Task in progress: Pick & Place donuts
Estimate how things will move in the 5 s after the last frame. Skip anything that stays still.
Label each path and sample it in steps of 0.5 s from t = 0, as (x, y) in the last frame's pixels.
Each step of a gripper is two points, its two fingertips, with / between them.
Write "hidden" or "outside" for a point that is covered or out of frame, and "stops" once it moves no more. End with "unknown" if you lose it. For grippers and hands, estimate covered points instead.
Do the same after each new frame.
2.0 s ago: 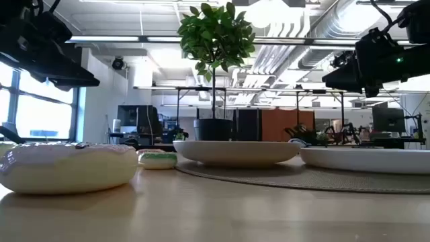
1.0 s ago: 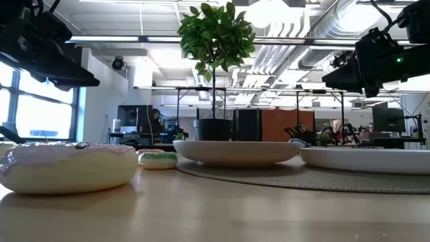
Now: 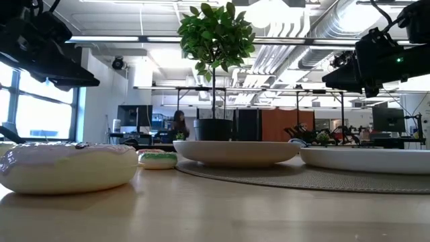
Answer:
robot's left gripper: (98, 83)/(93, 78) (98, 83)/(93, 78) (98, 83)/(93, 78) (98, 83)/(93, 78) (98, 83)/(93, 78) (98, 83)/(93, 78) (98, 83)/(93, 78) (100, 75)/(96, 68) (111, 59)/(112, 54) (124, 67)/(127, 65) (121, 123)/(124, 122)
robot's right gripper: (323, 80)/(326, 84) (323, 80)/(326, 85) (323, 80)/(326, 85) (323, 80)/(326, 85) (323, 80)/(326, 84) (322, 71)/(325, 77) (322, 70)/(326, 75) (323, 69)/(327, 73) (324, 38)/(326, 46) (297, 32)/(298, 41) (277, 46)/(279, 52)

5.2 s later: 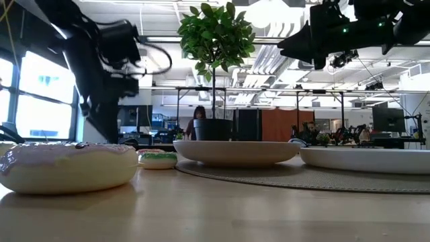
small orange donut: hidden hidden (176, 113) (192, 115) (198, 128) (203, 141) hidden (208, 138) hidden hidden hidden
small pink-iced donut: (150, 155) (150, 155) (150, 155) (150, 155) (150, 155) (150, 155) (147, 155) (140, 155) (138, 155) (147, 148) (198, 113)
robot's left gripper: (112, 143)/(115, 143) (112, 151)/(113, 151) (177, 104)/(177, 103) (195, 123)/(195, 123) (197, 125)/(195, 125) (199, 122)/(194, 122) (179, 138)/(176, 139) (153, 150)/(149, 151) (135, 142)/(130, 142) (142, 149)/(141, 149) (198, 114)/(197, 114)

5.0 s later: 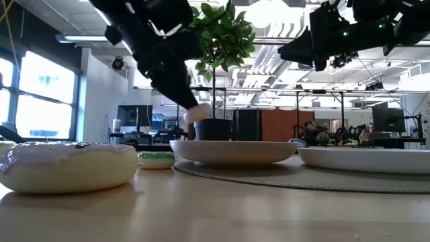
small pink-iced donut: (198, 113) (202, 126) (205, 139) stops
small green-iced donut: (156, 161) (156, 161) (156, 161) (156, 161) (156, 161) (156, 161) (156, 161) (166, 158) (187, 150) (208, 143) hidden
robot's left gripper: (198, 114)/(197, 114) (199, 132)/(196, 132) (199, 133)/(196, 133) (198, 133)/(197, 133) (171, 120)/(168, 118) (152, 129)/(151, 127) (151, 145)/(152, 145) (152, 160)/(152, 161) (170, 114)/(170, 113) (197, 140)/(197, 140) (199, 137)/(200, 137)
robot's right gripper: (277, 52)/(280, 56) (277, 52)/(280, 56) (275, 49)/(275, 55) (252, 58)/(250, 64) (241, 81)/(240, 85) (313, 76)/(305, 84) (316, 79)/(308, 86) (311, 80)/(304, 85) (307, 79)/(301, 84) (306, 78)/(300, 84) (311, 78)/(304, 84)

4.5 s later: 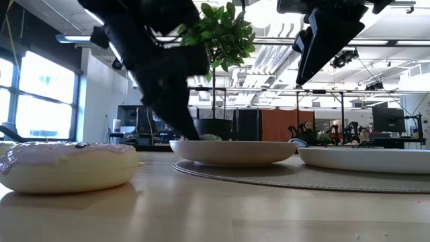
small pink-iced donut: (206, 142) (206, 142) (206, 142) (206, 142) (206, 142) (206, 142) (198, 142) (181, 142) (173, 142) (168, 141) (169, 141)
small golden-brown donut: hidden hidden hidden hidden hidden hidden hidden (378, 112) (329, 122) hidden hidden
beige shallow bowl: (233, 153) (233, 153) (232, 153) (232, 153) (232, 153) (232, 153) (224, 152) (208, 152) (201, 152) stops
white plate: (379, 161) (379, 161) (379, 161) (379, 161) (379, 161) (379, 161) (366, 150) (346, 140) (345, 153) (346, 159) (346, 159)
robot's left gripper: (197, 140)/(197, 140) (199, 137)/(200, 137) (212, 112)/(214, 111) (158, 89)/(156, 92) (138, 102)/(137, 106) (155, 97)/(154, 99) (155, 97)/(154, 99) (158, 95)/(157, 98) (158, 96)/(156, 98) (156, 98)/(154, 99) (155, 99)/(154, 99)
robot's right gripper: (306, 78)/(300, 84) (311, 78)/(304, 84) (418, 91)/(409, 95) outside outside outside outside (352, 73)/(353, 73) (261, 115)/(262, 115) (198, 150)/(199, 150) (222, 135)/(223, 135)

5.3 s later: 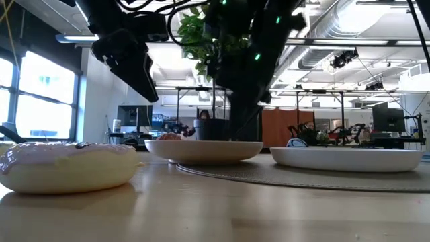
small yellow-iced donut: hidden hidden hidden hidden hidden (398, 154) (273, 142) (228, 140) hidden hidden hidden
robot's left gripper: (156, 99)/(154, 99) (156, 98)/(154, 99) (166, 93)/(164, 93) stops
robot's right gripper: (232, 135)/(235, 134) (419, 105)/(413, 111) outside outside outside (407, 136)/(407, 136) (225, 113)/(225, 113) (239, 133)/(239, 133) (234, 133)/(237, 134) (231, 130)/(236, 130) (276, 92)/(278, 103)

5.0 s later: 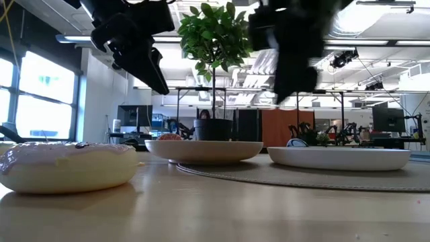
large white donut with blue drizzle: hidden hidden hidden hidden hidden (370, 100) (348, 135) (345, 142) (343, 144) stops
robot's left gripper: (166, 92)/(164, 91) (167, 91)/(164, 90) (167, 91)/(164, 91) (167, 92)/(163, 91) (169, 90)/(166, 89) (170, 90)/(167, 89) (170, 90)/(167, 89) (169, 90)/(167, 89) (167, 90)/(164, 87) (99, 87)/(81, 71) (19, 125)/(7, 124)
robot's right gripper: (276, 92)/(278, 103) outside outside outside outside (338, 91)/(338, 91) (356, 139)/(356, 138) (356, 142)/(359, 139) (347, 123)/(351, 122) (255, 64)/(258, 75) (234, 76)/(237, 83)

